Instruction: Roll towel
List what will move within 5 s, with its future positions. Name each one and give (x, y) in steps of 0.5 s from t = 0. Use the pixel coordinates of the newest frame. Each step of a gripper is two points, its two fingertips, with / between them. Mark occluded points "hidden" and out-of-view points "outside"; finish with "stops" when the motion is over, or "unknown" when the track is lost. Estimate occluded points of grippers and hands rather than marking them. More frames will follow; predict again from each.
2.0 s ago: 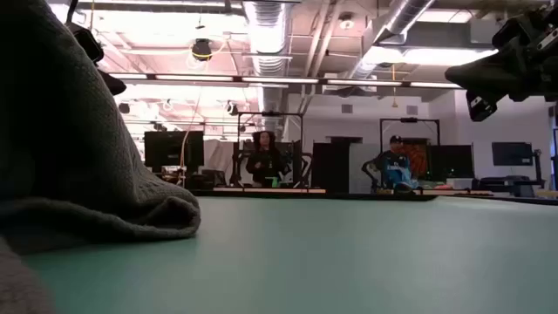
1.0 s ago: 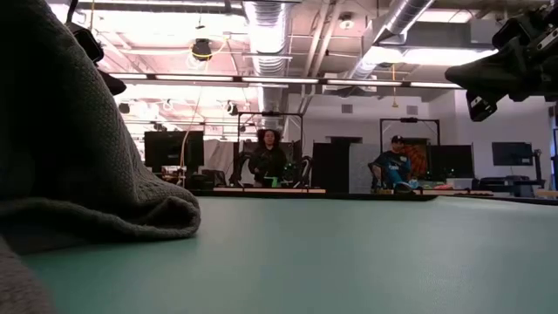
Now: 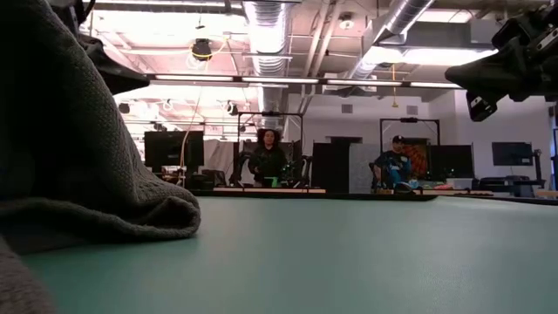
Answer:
gray woven towel: (61, 153) (61, 153) (61, 153) (61, 153) (61, 153) (61, 153) (61, 153) (61, 153) (61, 153) (61, 153) (72, 157)
robot's left gripper: (148, 82)/(148, 82) (151, 75)/(151, 75) outside outside outside outside outside outside outside outside (136, 1)/outside
robot's right gripper: (446, 75)/(443, 79) (439, 49)/(437, 54) outside outside (299, 36)/(291, 70) (200, 89)/(201, 119) (218, 147)/(227, 162) (204, 115)/(218, 129) (197, 92)/(222, 114) (157, 158)/(192, 168) (160, 225)/(193, 218)

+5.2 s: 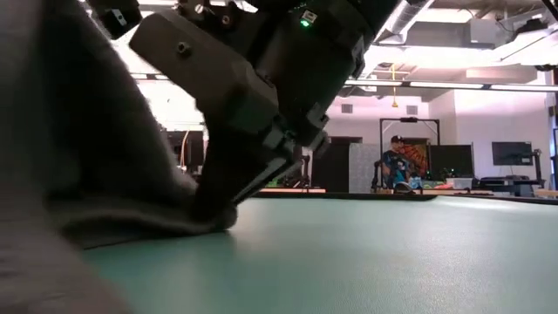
gray woven towel: (77, 159) (148, 144) (185, 137) (193, 141) (195, 142) stops
robot's left gripper: (136, 1)/outside outside outside outside outside outside outside outside outside outside outside
robot's right gripper: (197, 204)/(203, 203) outside outside outside outside outside outside stops

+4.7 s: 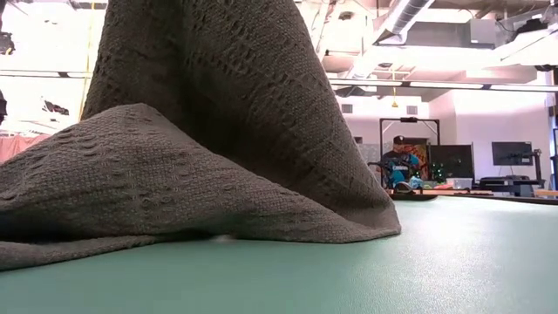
gray woven towel: (197, 143) (192, 143) (166, 145) (139, 147) (125, 166) (122, 170) (120, 166) (118, 162) (117, 159) stops
robot's right gripper: outside outside outside outside (183, 70)/(192, 85) (173, 153)/(181, 161) (145, 104)/(153, 114) (152, 112)/(159, 120) (142, 68)/(147, 74) (123, 32)/(124, 43) (109, 30)/(111, 42)

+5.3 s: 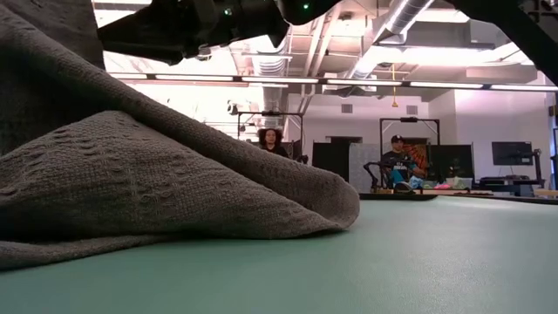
gray woven towel: (115, 155) (118, 153) (132, 148) (173, 135) (237, 109) (248, 105) (226, 139) (205, 174) (185, 179) stops
robot's left gripper: outside outside outside outside outside outside (73, 47)/(73, 47) (77, 57)/(77, 57) (83, 53)/(83, 53) (86, 49)/(86, 49) (89, 47)/(89, 47)
robot's right gripper: (105, 25)/(107, 37) (111, 38)/(111, 47) (133, 82)/(133, 83) (257, 43)/(257, 43) outside outside (263, 124)/(264, 123) (264, 56)/(278, 64) (207, 74)/(229, 88) (221, 137)/(240, 144) (253, 189)/(262, 184)

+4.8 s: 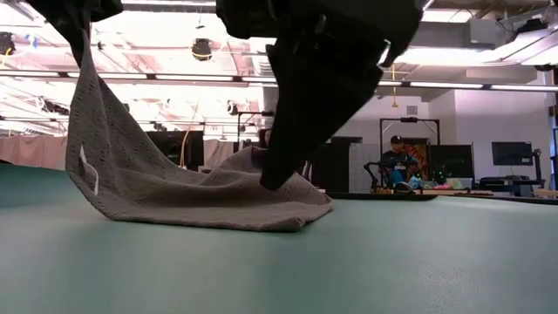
gray woven towel: (185, 179) (185, 179) (185, 179) (212, 152) (240, 127) (270, 107) (285, 88) (251, 77) (257, 89) (256, 99) (286, 109)
robot's left gripper: (86, 49)/(86, 49) (88, 47)/(88, 47) (89, 47)/(89, 47) (89, 47)/(89, 47) outside outside outside outside outside outside outside
robot's right gripper: (259, 180)/(269, 176) (270, 215)/(275, 205) (283, 231)/(286, 220) (300, 222)/(300, 221) (295, 2)/(296, 2) outside outside outside outside outside outside

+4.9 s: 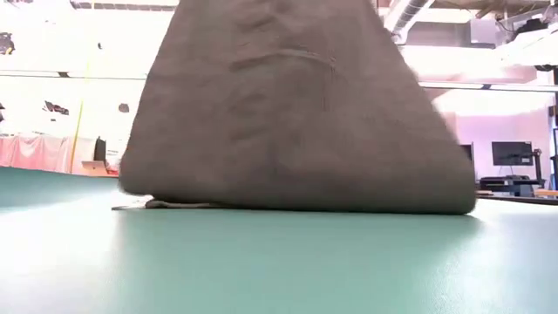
gray woven towel: (288, 113) (277, 92) (259, 78) (257, 87) (246, 90) (246, 98) (246, 113) (239, 123) (235, 126) (254, 134) (269, 149)
robot's left gripper: outside outside outside outside outside outside outside outside outside (140, 8)/(140, 8) (163, 51)/(163, 51)
robot's right gripper: outside outside outside outside outside outside outside outside (388, 8)/(389, 8) (404, 30)/(405, 30) (398, 51)/(400, 51)

